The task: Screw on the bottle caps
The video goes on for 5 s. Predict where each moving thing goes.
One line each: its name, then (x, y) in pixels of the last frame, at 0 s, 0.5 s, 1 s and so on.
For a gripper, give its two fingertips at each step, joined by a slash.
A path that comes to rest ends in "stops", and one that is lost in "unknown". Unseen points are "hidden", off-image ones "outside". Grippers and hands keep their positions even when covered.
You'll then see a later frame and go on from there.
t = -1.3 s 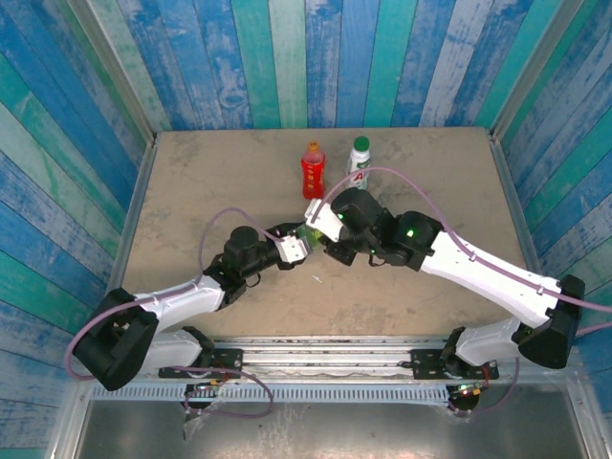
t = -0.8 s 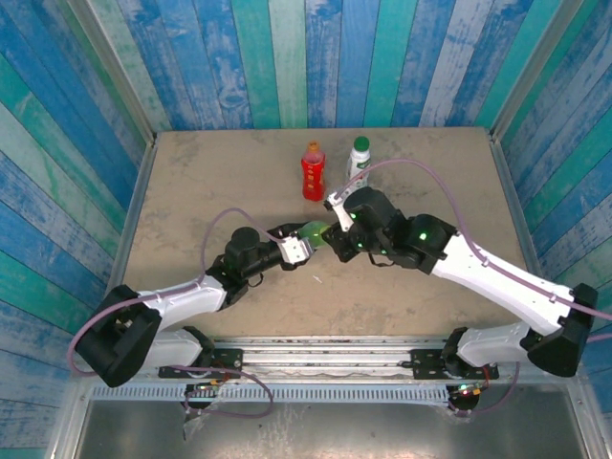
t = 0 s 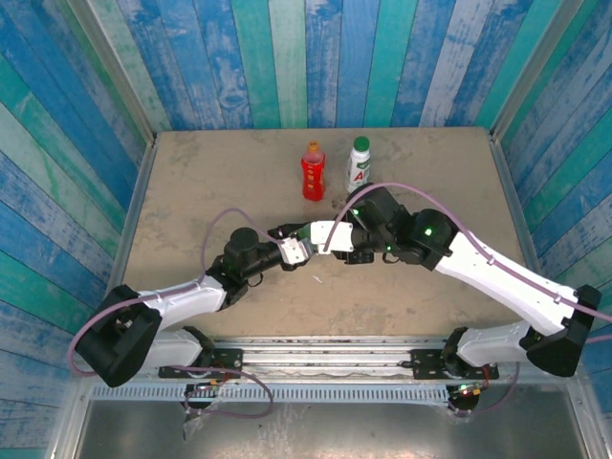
green bottle with yellow cap: (310, 236) (310, 238) (310, 238) (309, 236) (312, 238) (314, 238) (324, 232) (334, 226) (338, 224) stops
robot's left gripper: (313, 225)/(321, 245) (312, 227)/(320, 247) (312, 226)/(320, 247) (309, 222)/(318, 242) (316, 224)/(323, 246) (316, 224)/(324, 248) (305, 221)/(322, 252) (300, 234)/(317, 262) (296, 233)/(315, 259) (236, 195)/(269, 207) (198, 210)/(231, 212)
robot's right gripper: (330, 246)/(330, 228) (330, 242)/(329, 230) (326, 239)/(329, 229) (331, 245)/(341, 220) (310, 244)/(319, 220) (306, 233)/(310, 221) (334, 208)/(342, 200) (335, 207)/(342, 201) (335, 206)/(361, 186) (389, 205)/(425, 191) (409, 214)/(442, 207)

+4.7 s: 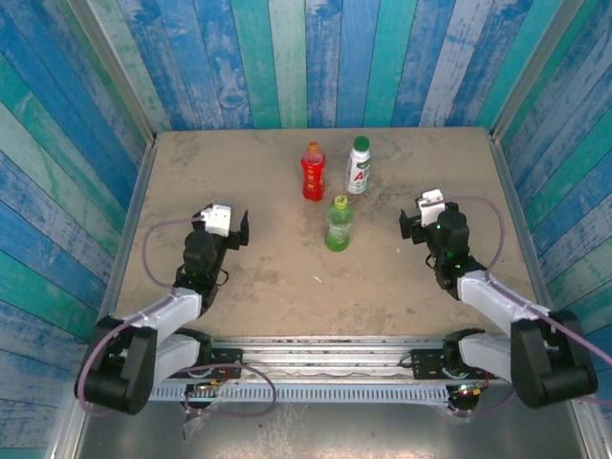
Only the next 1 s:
robot's left gripper: (213, 205)/(246, 212) (194, 209)/(225, 209) (194, 205)/(225, 205)

